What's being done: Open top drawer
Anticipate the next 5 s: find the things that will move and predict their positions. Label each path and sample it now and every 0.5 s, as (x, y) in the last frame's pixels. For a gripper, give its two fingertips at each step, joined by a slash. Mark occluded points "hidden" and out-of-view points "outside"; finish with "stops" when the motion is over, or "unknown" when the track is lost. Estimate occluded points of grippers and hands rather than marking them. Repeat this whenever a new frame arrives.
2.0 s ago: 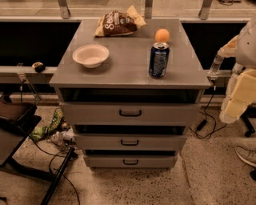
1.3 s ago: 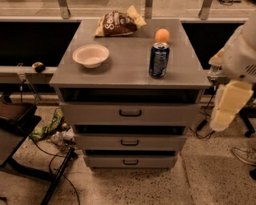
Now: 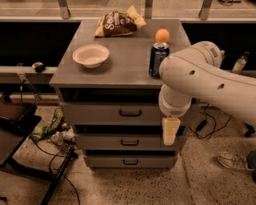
grey top drawer: (130, 98) (130, 98) (130, 98) (130, 98) (130, 100) (130, 104) (130, 108) stops
robot gripper: (168, 144)/(167, 130) (162, 140)/(160, 127) (157, 139)/(156, 126) (154, 136)/(154, 125) (152, 132)/(153, 125) (154, 126)/(155, 126) (154, 128)/(156, 126) (154, 127)/(155, 125) (153, 129)/(154, 125) (156, 139)/(156, 130) (158, 149)/(157, 135)

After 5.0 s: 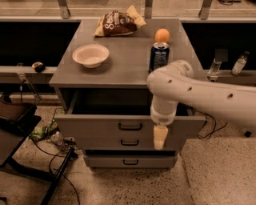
grey top drawer: (130, 107) (130, 111) (130, 114) (130, 116) (130, 116) (130, 118) (130, 119) (130, 121) (130, 126) (130, 131) (130, 134)
robot gripper: (158, 149)/(157, 135) (162, 147)/(162, 140) (163, 141)/(162, 139) (164, 141)/(163, 139) (164, 141)/(163, 139) (164, 149)/(163, 141) (164, 162)/(163, 145) (175, 166)/(174, 155) (181, 162)/(179, 161) (182, 166)/(180, 161) (182, 169)/(181, 162)

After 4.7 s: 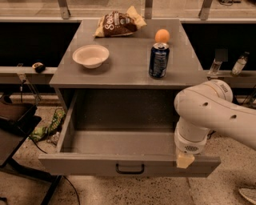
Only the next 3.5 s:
grey top drawer: (130, 133) (130, 134) (130, 136) (130, 138) (130, 139) (130, 141) stops
robot gripper: (182, 167)/(180, 161) (183, 170)/(181, 163) (185, 172)/(184, 166) (189, 175)/(187, 171) (193, 178)/(190, 174) (195, 181)/(192, 176) (198, 184)/(195, 179) (198, 189)/(196, 180)

